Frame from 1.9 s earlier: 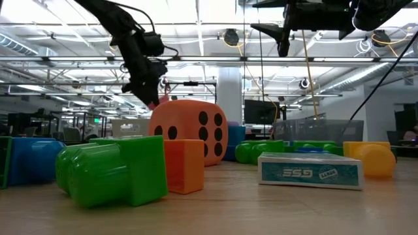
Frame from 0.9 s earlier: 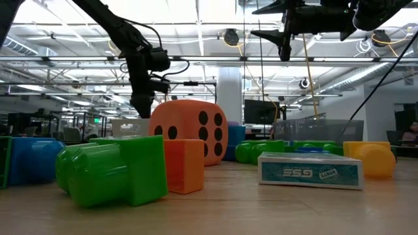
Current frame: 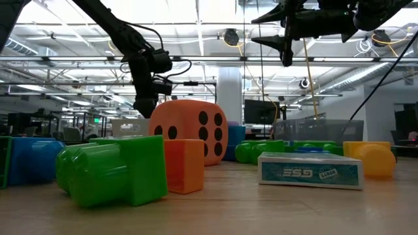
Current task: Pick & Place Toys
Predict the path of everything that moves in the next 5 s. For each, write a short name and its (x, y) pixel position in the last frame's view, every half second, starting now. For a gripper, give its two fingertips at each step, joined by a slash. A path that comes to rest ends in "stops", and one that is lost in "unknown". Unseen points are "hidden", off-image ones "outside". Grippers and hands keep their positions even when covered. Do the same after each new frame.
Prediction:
robot's left gripper: (155, 121)/(154, 124) (162, 103)/(163, 106) (179, 30)/(181, 23) (168, 20)/(167, 7) (186, 23)/(186, 9) (186, 23)/(186, 9) (186, 22)/(186, 9) (188, 20)/(189, 7) stops
robot's right gripper: (252, 21)/(252, 37) (252, 21)/(252, 37) (252, 20)/(252, 36) (248, 19)/(248, 37) (256, 93)/(260, 102) (227, 45)/(229, 58) outside/(224, 14) (221, 30)/(224, 37) (253, 83)/(258, 89) (258, 119)/(264, 125) (260, 142)/(265, 146)

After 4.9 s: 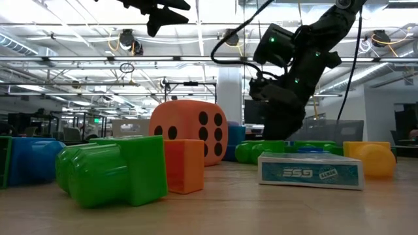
pale teal block: hidden hidden hidden (236, 2) (236, 1) (234, 1) (228, 0) (194, 26) (161, 81) (146, 108) hidden
robot's left gripper: (188, 21)/(190, 9) (188, 22)/(190, 10) (190, 17)/(192, 4) (218, 4)/outside (231, 8)/outside (231, 5)/outside outside (190, 27)/(191, 23) (152, 89)/(154, 88) (142, 119)/(144, 119) (142, 125)/(144, 125)
robot's right gripper: (259, 140)/(264, 145) (258, 141)/(259, 142) (228, 47)/(229, 51) outside outside outside outside/(235, 1) outside/(247, 5) (243, 9)/(245, 22) (243, 13)/(246, 26) (243, 16)/(246, 29)

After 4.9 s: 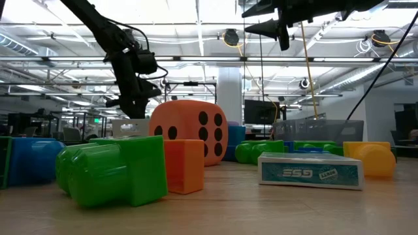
green toy block: (314, 149) (314, 149) (314, 149) (314, 149) (314, 149) (314, 149) (313, 148) (310, 149) (284, 108) (251, 35) (239, 4)
robot's left gripper: (141, 126)/(144, 125) (142, 125)/(147, 124) (149, 117)/(156, 113) (183, 44)/(184, 33) (192, 16)/(190, 1) (195, 18)/(195, 5) (195, 19)/(195, 5) (195, 19)/(194, 6) (195, 19)/(194, 6) (202, 14)/(203, 0) (224, 3)/outside
robot's right gripper: (243, 15)/(246, 28) (243, 17)/(246, 30) (243, 17)/(246, 30) (243, 15)/(246, 28) (277, 43)/(276, 58) (320, 102)/(314, 106) (312, 137)/(306, 137) (308, 142)/(304, 142) (290, 118)/(289, 120) (244, 3)/(244, 9) outside/(238, 1)

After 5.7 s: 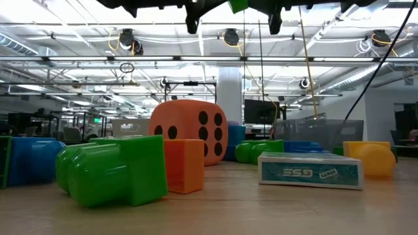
green toy block: (238, 2) (235, 3) (231, 4) (229, 4) (229, 3) (230, 1) (223, 2) (216, 2) (170, 64) (147, 103) hidden
robot's left gripper: outside outside (232, 1)/outside (233, 3)/outside (232, 5)/outside outside outside outside (176, 68)/(180, 61) (147, 106)/(152, 103) (158, 125)/(166, 123)
robot's right gripper: outside outside outside outside outside outside outside outside/(241, 4) (243, 3)/(243, 14) stops

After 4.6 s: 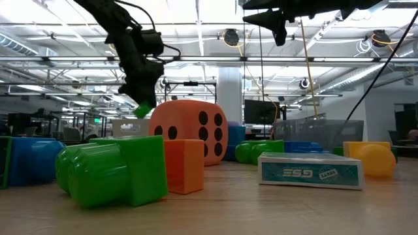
robot's left gripper: (149, 110)/(155, 107) (158, 126)/(165, 124) (157, 126)/(166, 123) (166, 96)/(177, 90) (158, 2)/outside outside outside outside outside outside outside
robot's right gripper: (243, 6)/(244, 17) (243, 7)/(244, 18) (244, 9)/(244, 19) (244, 9)/(244, 19) (244, 8)/(244, 19) outside/(240, 12) outside outside outside outside outside

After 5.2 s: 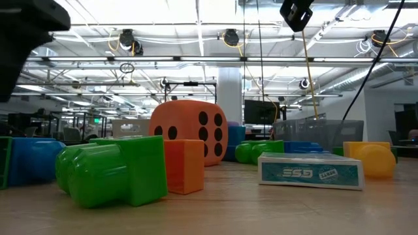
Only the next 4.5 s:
flat white box: hidden hidden hidden hidden hidden hidden hidden hidden (71, 102) (184, 26)
robot's left gripper: outside outside/(7, 133) outside outside/(20, 150) outside/(38, 151) outside/(50, 149) outside/(49, 169) outside/(44, 167) (72, 115)/(112, 105) (190, 33)/(200, 4)
robot's right gripper: outside outside outside outside/(272, 8) outside/(272, 9) outside/(272, 9) outside/(272, 9) outside/(272, 9) outside outside

